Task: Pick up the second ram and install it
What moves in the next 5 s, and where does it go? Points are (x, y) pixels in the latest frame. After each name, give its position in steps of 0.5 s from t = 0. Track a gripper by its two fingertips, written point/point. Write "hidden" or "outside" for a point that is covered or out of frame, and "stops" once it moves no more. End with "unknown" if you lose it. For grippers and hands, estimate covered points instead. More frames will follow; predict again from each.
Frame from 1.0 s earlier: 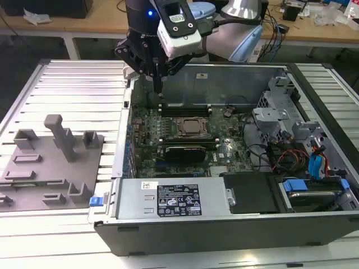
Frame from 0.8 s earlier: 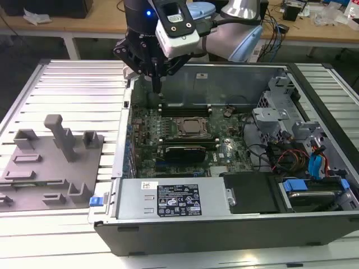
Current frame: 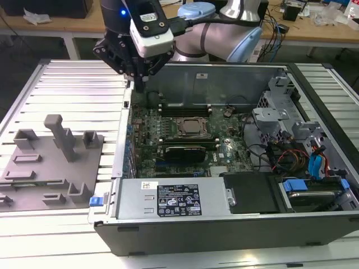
gripper: (137, 94)/(137, 94) (127, 94)/(127, 94) (111, 94)/(111, 94) (102, 95)/(102, 94) (92, 95)/(92, 95) (83, 95)/(82, 95) (76, 95)/(75, 95) (70, 95)/(69, 95) (64, 96)/(64, 96) (53, 96)/(53, 96) (46, 96)/(46, 96)

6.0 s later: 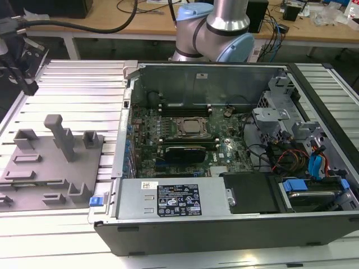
gripper: (26, 96)/(26, 96) (19, 96)/(18, 96) (6, 97)/(5, 97) outside outside outside outside stops

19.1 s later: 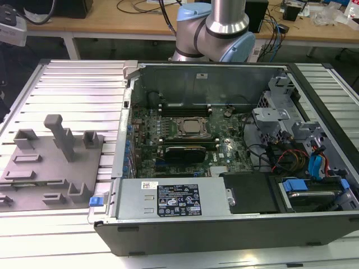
gripper: outside outside outside (1, 122)/outside (3, 125)/outside (5, 127)/outside (6, 129)/(0, 137) (9, 132)/(3, 140) (17, 143)/(11, 152) (18, 145)/(12, 153) (19, 147)/(14, 155)

